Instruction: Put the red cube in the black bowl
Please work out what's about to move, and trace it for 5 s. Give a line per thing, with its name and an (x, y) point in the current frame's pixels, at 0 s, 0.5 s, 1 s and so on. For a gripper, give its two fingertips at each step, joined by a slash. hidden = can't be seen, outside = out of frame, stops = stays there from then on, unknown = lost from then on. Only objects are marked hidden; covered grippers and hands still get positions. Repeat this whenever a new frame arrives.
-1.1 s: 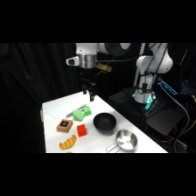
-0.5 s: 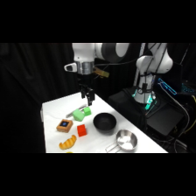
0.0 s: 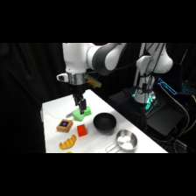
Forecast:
red cube: (82, 130) (82, 130) (82, 130) (82, 130) (82, 130) (82, 130) (82, 131) (82, 131) (83, 126) (86, 120) (93, 116)
gripper: (77, 105)/(82, 113) (73, 110)/(77, 120) (76, 116)/(79, 125) (79, 120)/(82, 129) (80, 123)/(83, 133) (80, 125)/(83, 135) (80, 127)/(83, 136) (80, 129)/(81, 135) (81, 125)/(83, 130) (83, 116)/(85, 121) (91, 109)/(93, 114)

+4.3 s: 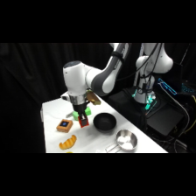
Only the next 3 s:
red cube: (83, 121) (90, 118) (96, 115) (102, 113) (104, 117) (104, 121) (104, 125)
gripper: (82, 120)/(84, 125) (87, 111)/(89, 116) (95, 108)/(98, 113) (100, 112)/(103, 117) (102, 116)/(105, 120) (100, 115)/(106, 123) (101, 112)/(107, 120)

